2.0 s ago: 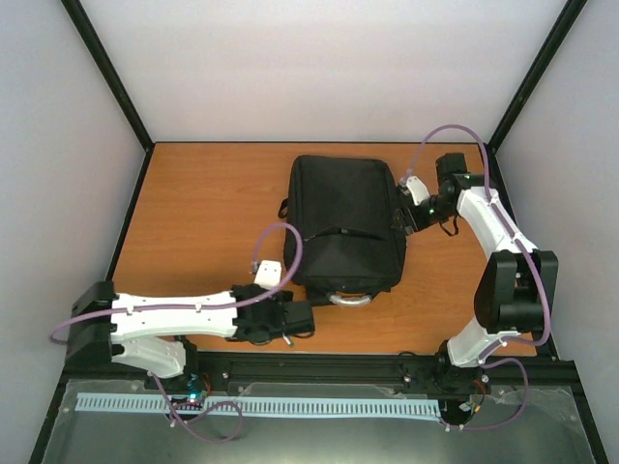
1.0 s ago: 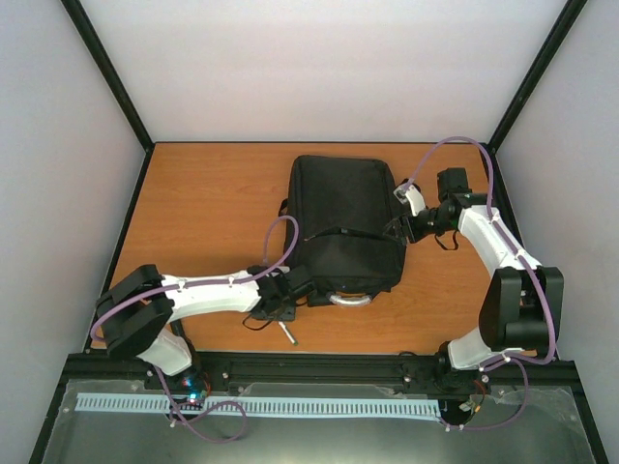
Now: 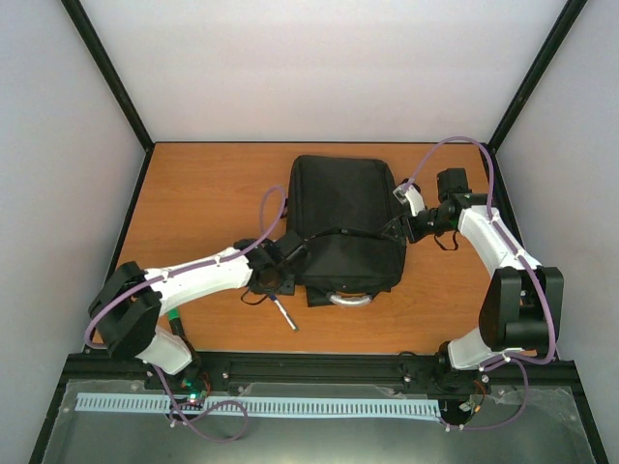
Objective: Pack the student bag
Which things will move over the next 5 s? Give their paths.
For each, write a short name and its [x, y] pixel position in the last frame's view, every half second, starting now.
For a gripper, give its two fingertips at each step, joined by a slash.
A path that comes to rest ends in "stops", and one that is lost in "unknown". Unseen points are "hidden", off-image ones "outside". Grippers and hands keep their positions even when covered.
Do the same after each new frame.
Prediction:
white pen with blue cap: [281, 310] [281, 310] [269, 306] [269, 305] [269, 305] [272, 301] [291, 277] [310, 253] [324, 256] [325, 263] [328, 253]
robot's left gripper: [269, 284]/[288, 285] [270, 303]/[285, 303] [267, 292]/[272, 292] [259, 290]/[278, 294] [260, 307]/[272, 310] [265, 312]/[267, 313] [263, 296]/[265, 297] [306, 262]/[308, 262] [322, 264]/[324, 264] [322, 274]/[324, 274] [324, 263]/[326, 263]
robot's right gripper: [379, 234]/[392, 227] [379, 234]/[391, 227] [379, 234]/[391, 227] [378, 235]/[391, 228] [378, 236]/[390, 229] [378, 236]/[390, 229] [380, 232]/[393, 220] [356, 231]/[366, 212] [348, 234]/[355, 216] [348, 224]/[349, 222] [347, 223]/[347, 222]

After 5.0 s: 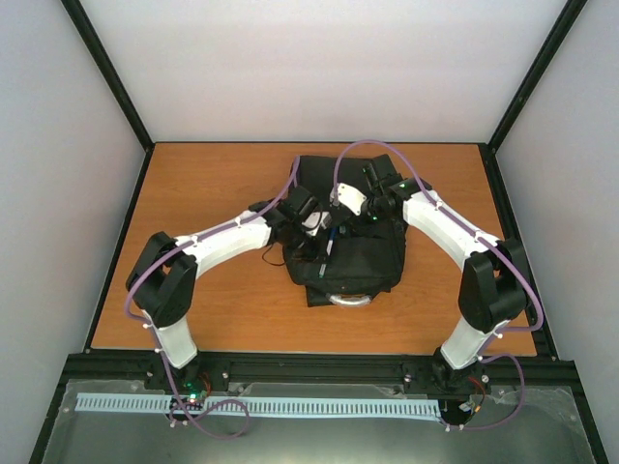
robot's left gripper: [325, 261]/[327, 261] [324, 253]/[326, 253] [307, 250]/[324, 251] [309, 274]/[319, 275] [317, 273]/[323, 274] [325, 261]/[327, 261] [331, 238]/[333, 238] [320, 239]/[332, 238] [330, 248]/[330, 248] [333, 234]/[333, 234] [325, 236]/[330, 235]

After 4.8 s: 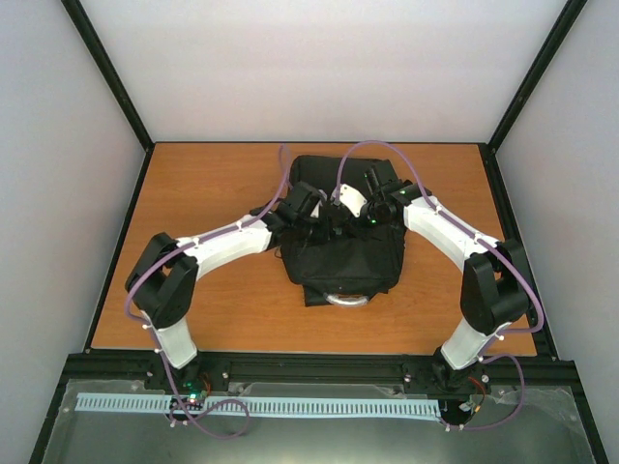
robot's left gripper: [332, 234]/[333, 234] [291, 237]/[312, 235] [274, 233]/[293, 224] [291, 229]/[302, 223] [302, 249]/[306, 247] [296, 257]/[314, 248] [305, 263]/[321, 254] [318, 260]/[322, 258] stops
robot's right gripper: [344, 226]/[344, 225] [338, 238]/[345, 225] [337, 232]/[341, 224] [337, 243]/[343, 235] [342, 241]/[349, 232] [349, 238]/[359, 226] [339, 251]/[348, 243] [333, 256]/[340, 251] [332, 256]/[334, 255] [338, 252]/[339, 251] [373, 216]/[374, 216]

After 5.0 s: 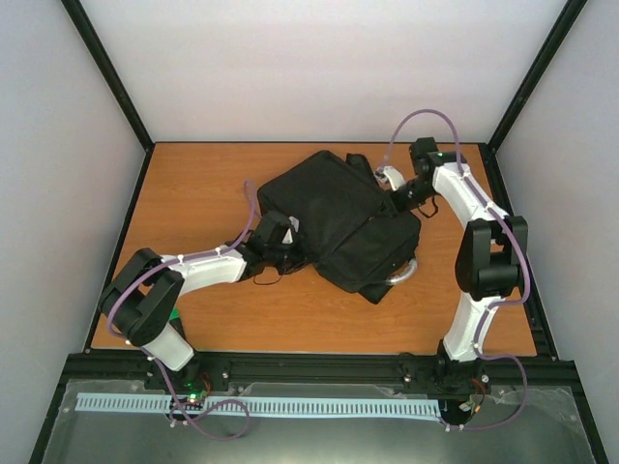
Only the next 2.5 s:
robot's left gripper: [317, 258]/[318, 257] [315, 258]/[316, 257] [313, 257]/[314, 256] [313, 256]/[314, 256] [308, 262]/[310, 261] [263, 230]/[297, 227]
robot's right gripper: [375, 215]/[376, 215] [389, 211]/[389, 211] [394, 206]/[395, 206] [397, 206]/[397, 206] [407, 201]/[413, 201] [425, 183]/[440, 179]

